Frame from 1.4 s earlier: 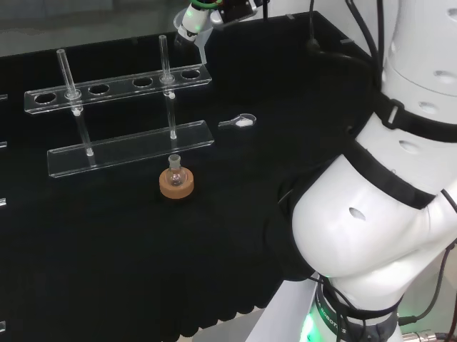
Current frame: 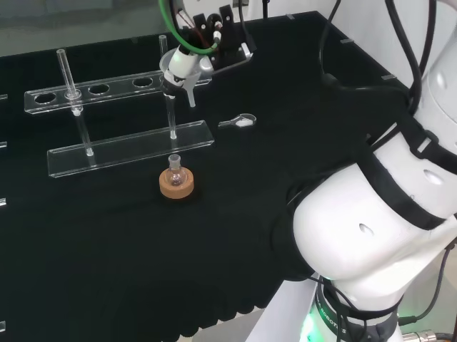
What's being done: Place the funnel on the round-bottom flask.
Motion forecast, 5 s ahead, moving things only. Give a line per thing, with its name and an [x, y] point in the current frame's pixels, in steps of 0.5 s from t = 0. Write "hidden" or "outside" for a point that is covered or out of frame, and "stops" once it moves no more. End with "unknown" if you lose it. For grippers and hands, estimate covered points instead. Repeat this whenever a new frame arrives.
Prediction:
translucent plastic funnel: [182, 73] [176, 93] [173, 107] [172, 119] [172, 124] [170, 127] [169, 130] [168, 133] [166, 135] [169, 140] [169, 143]
robot's hand: [174, 78] [167, 97] [164, 111] [163, 122] [164, 129] [161, 130] [159, 132] [158, 135] [158, 138] [160, 144] [160, 146]

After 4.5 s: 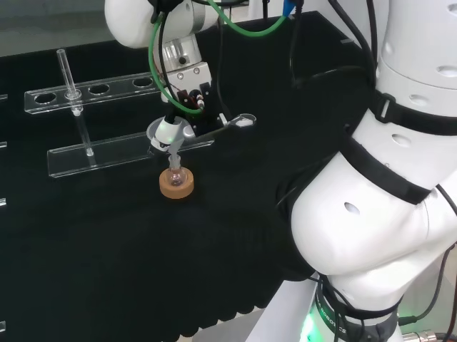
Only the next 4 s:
translucent plastic funnel: [169, 140] [169, 143] [171, 146] stops
robot's hand: [160, 144] [160, 146] [162, 149] [163, 150] [166, 151] [157, 152] [153, 142] [151, 130] [163, 108]

